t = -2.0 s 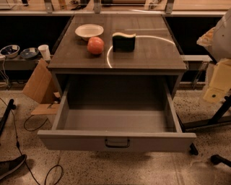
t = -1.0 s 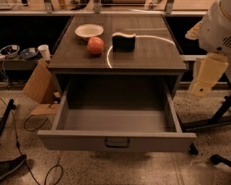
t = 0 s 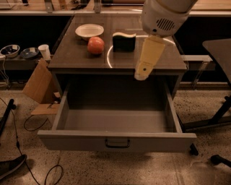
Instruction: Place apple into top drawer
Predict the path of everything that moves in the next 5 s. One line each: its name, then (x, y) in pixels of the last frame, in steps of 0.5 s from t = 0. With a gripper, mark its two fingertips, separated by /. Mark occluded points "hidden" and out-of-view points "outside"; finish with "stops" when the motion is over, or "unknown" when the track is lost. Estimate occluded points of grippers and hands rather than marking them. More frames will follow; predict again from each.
gripper with yellow fingers: (140, 78)/(140, 21) (129, 76)/(137, 21) (120, 70)/(127, 17) (105, 62)/(112, 12) (87, 53)/(93, 8) (88, 58)/(95, 16) (93, 61)/(101, 23) (90, 59)/(97, 22) (90, 60)/(96, 23) (90, 61)/(95, 25) (90, 63)/(95, 27)

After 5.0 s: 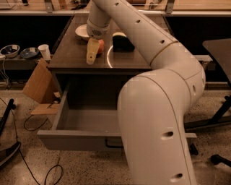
red apple: (96, 46) (96, 46) (95, 48) (98, 46) (107, 49) (117, 56) (126, 65) (132, 66) (130, 70) (130, 75) (132, 80)
gripper with yellow fingers: (90, 63)/(95, 27) (92, 61)/(96, 33) (93, 57)/(96, 44) (96, 54)/(98, 42) (105, 57)/(106, 44) (115, 64)/(115, 50) (123, 73)/(123, 60) (128, 75)/(129, 60) (126, 78)/(127, 65) (125, 82)/(126, 69) (128, 86)/(129, 74)

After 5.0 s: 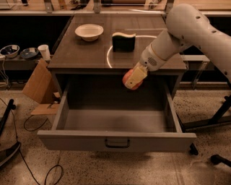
red apple: (132, 80) (134, 87) (134, 93) (132, 98) (131, 104) (131, 106) (132, 108) (131, 108) (129, 107) (127, 105) (125, 103)
gripper with yellow fingers: (128, 86)/(129, 74) (129, 92)/(131, 81) (128, 98)/(130, 87) (127, 104)/(129, 93) (125, 109)/(127, 99) (126, 111)/(128, 101) (128, 113)/(129, 103) (127, 114)/(128, 103) (125, 113)/(126, 102) (122, 111)/(123, 100) (120, 108)/(121, 98)

